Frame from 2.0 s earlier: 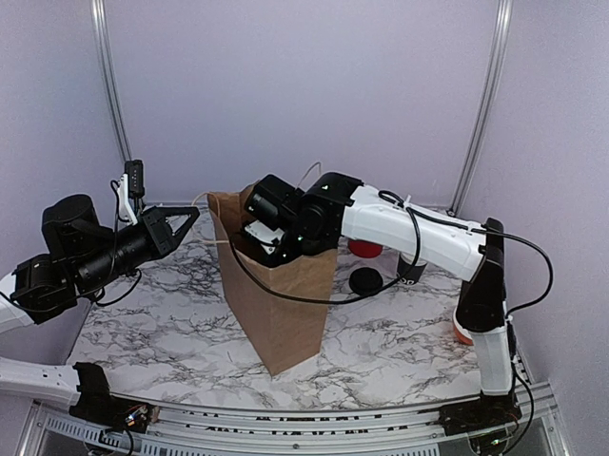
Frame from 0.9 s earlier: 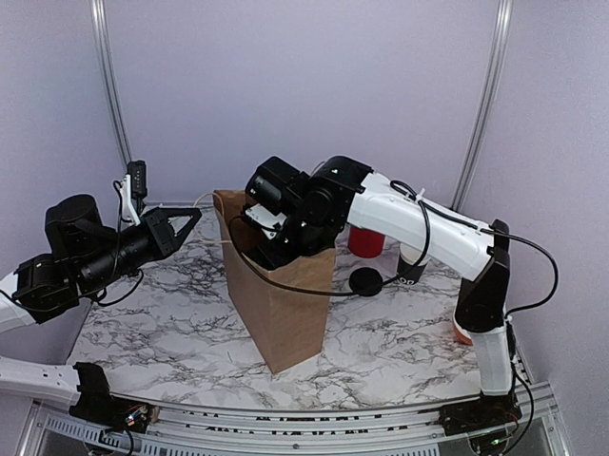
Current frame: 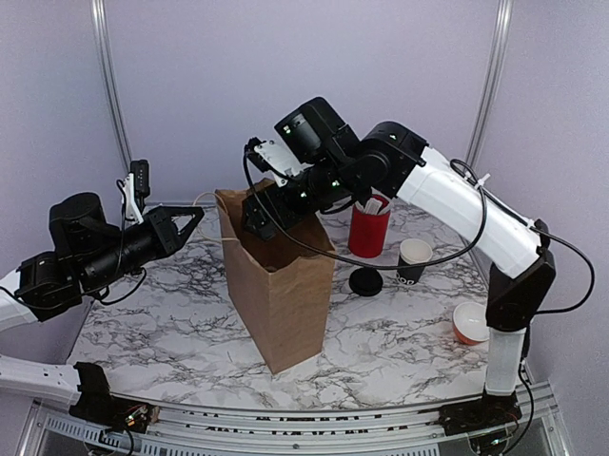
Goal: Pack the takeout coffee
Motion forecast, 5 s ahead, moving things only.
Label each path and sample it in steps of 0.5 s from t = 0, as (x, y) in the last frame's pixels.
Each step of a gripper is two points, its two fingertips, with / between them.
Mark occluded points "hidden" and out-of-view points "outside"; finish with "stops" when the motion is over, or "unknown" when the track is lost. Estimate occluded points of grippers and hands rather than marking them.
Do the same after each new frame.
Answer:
white wrapped straw: (375, 219) (375, 219) (375, 219) (375, 219) (375, 219) (375, 219) (374, 219) (373, 216) (373, 205) (380, 188) (378, 147)
robot's left gripper: (200, 212)/(202, 211) (185, 200)/(203, 189) (154, 177)/(183, 159) (122, 187)/(155, 167) (117, 227)/(148, 211) (114, 234)/(146, 221) stops
robot's right gripper: (244, 225)/(284, 203) (246, 173)/(288, 154) (300, 134)/(342, 126) (376, 176)/(409, 178) (397, 200)/(414, 204) (386, 206)/(402, 209) (380, 206)/(391, 207) (383, 204)/(385, 204) (384, 186)/(385, 186) (395, 172)/(395, 172) (400, 136)/(400, 136)

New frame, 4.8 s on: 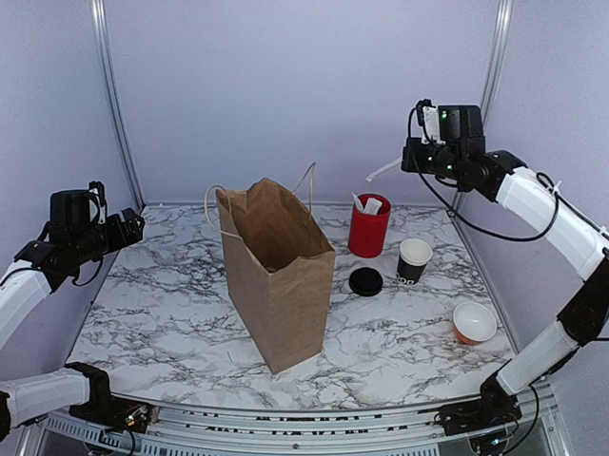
white wrapped straw: (388, 167) (367, 124) (336, 153) (306, 182) hidden hidden hidden hidden hidden hidden hidden
robot's left gripper: (110, 234)/(142, 221) (111, 234)/(143, 221) (111, 235)/(143, 222) (112, 236)/(143, 222) (112, 236)/(143, 222) (112, 236)/(143, 222) (112, 235)/(144, 221) (117, 229)/(147, 216) (124, 241)/(154, 232) (118, 254)/(150, 248) (101, 267)/(133, 257)
robot's right gripper: (404, 152)/(404, 152) (391, 112)/(392, 112) (351, 104)/(352, 104) (317, 163)/(319, 162) (307, 181)/(323, 166) (352, 177)/(370, 166) (427, 215)/(453, 216) (464, 251)/(496, 260) (462, 259)/(494, 267) (455, 249)/(488, 255) (455, 249)/(488, 255)

